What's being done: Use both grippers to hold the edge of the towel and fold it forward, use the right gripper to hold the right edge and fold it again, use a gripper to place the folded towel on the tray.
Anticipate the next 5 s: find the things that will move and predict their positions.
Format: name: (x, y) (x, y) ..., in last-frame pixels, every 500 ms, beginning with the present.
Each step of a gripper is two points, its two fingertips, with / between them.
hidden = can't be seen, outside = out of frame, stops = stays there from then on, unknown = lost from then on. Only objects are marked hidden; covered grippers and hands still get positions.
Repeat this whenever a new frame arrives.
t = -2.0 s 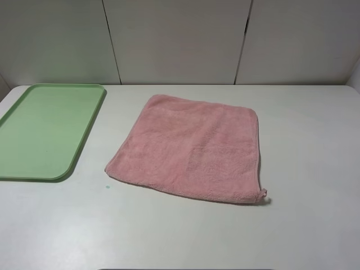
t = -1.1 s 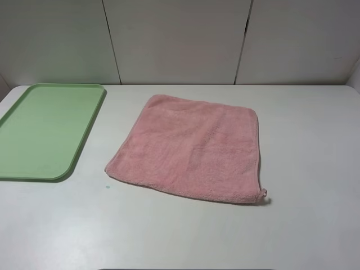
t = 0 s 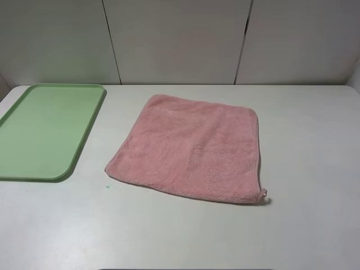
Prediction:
left gripper: outside outside outside outside (92, 185)/(97, 138) (95, 195)/(103, 147) (95, 203)/(109, 155) (95, 208)/(116, 160) (97, 203)/(121, 157) (99, 197)/(123, 154) (106, 206)/(129, 163)
right gripper: outside outside outside outside (271, 148)/(298, 112) (261, 168)/(278, 126) (254, 187)/(263, 146) (249, 198)/(254, 157) (245, 205)/(247, 165) (241, 207)/(243, 168) (240, 210)/(242, 170)

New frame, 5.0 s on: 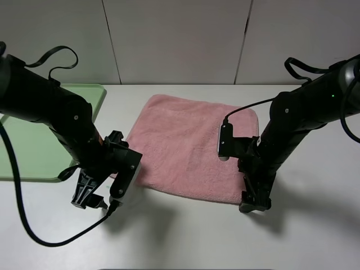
pink towel: (190, 150) (190, 150) (190, 150) (190, 149) (190, 148) (191, 152) (191, 160) (189, 164) (187, 168) (192, 164) (196, 162)
left gripper: (107, 207)/(129, 164) (110, 203)/(132, 161) (109, 194)/(127, 162) (116, 180)/(120, 174) (118, 176)/(122, 172) (117, 175)/(121, 171) (119, 181)/(123, 177) (111, 178)/(115, 173) (101, 173)/(104, 167) (104, 155)/(107, 150) (117, 142)/(119, 137)
right gripper: (240, 210)/(242, 170) (240, 210)/(241, 170) (239, 209)/(241, 172) (237, 201)/(239, 177) (235, 186)/(237, 180) (238, 195)/(240, 189) (243, 200)/(245, 194) (248, 202)/(250, 195) (251, 203)/(254, 196) (254, 191)/(256, 185) (255, 178)/(257, 172)

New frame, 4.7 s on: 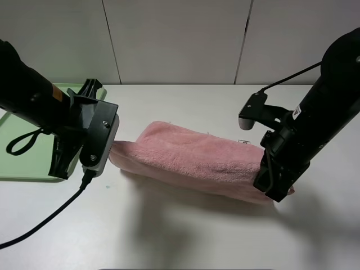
left gripper: (106, 147)/(109, 142) (123, 139)/(125, 134) (133, 127)/(135, 123) (138, 119)/(139, 114) (138, 126)/(136, 103) (136, 134)/(132, 97) (134, 131)/(126, 94) (137, 99)/(118, 58) (86, 83)/(43, 41) outside outside
right gripper: (255, 186)/(257, 180) (255, 173)/(257, 168) (253, 165)/(256, 159) (253, 162)/(255, 156) (246, 164)/(252, 149) (239, 167)/(249, 144) (237, 170)/(246, 145) (235, 170)/(245, 145) (233, 169)/(243, 143) stops

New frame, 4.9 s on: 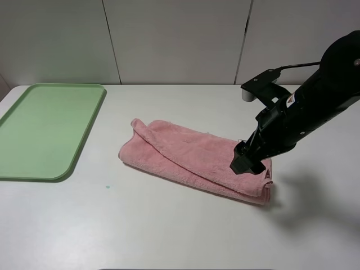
right gripper: (231, 168)/(241, 143) (229, 167)/(239, 142) (227, 165)/(238, 141) (225, 165)/(236, 140) (222, 164)/(233, 139) (217, 165)/(228, 141) (212, 166)/(222, 142) (210, 176)/(218, 157) (213, 178)/(220, 164) (227, 160)/(236, 149) (242, 141)/(254, 129)

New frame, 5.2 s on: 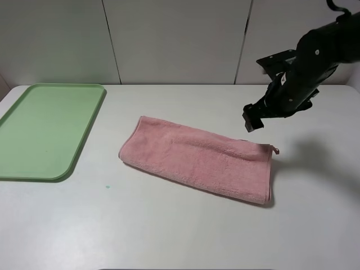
pink towel: (197, 160) (197, 160) (197, 160) (197, 160) (197, 160) (198, 160) (202, 159) (223, 162) (258, 167) (256, 168) (246, 168)
right gripper: (249, 131)/(263, 119) (259, 129)/(306, 132) (247, 156)/(294, 168) (242, 163)/(286, 174) (240, 170)/(282, 180) (243, 174)/(269, 179) (252, 173)/(257, 172) (274, 169)/(279, 168) (312, 164)/(317, 162) (298, 159)/(304, 157) (275, 154)/(281, 152)

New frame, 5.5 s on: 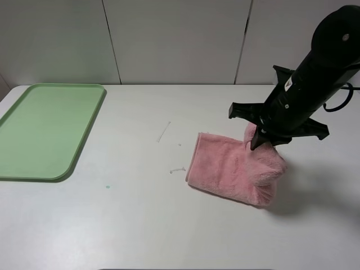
right gripper: (252, 150)/(258, 147) (240, 149)/(259, 149) (227, 147)/(260, 151) (215, 146)/(260, 153) (264, 148)/(285, 159) (319, 151)/(325, 164) (354, 154)/(359, 167) outside outside outside outside

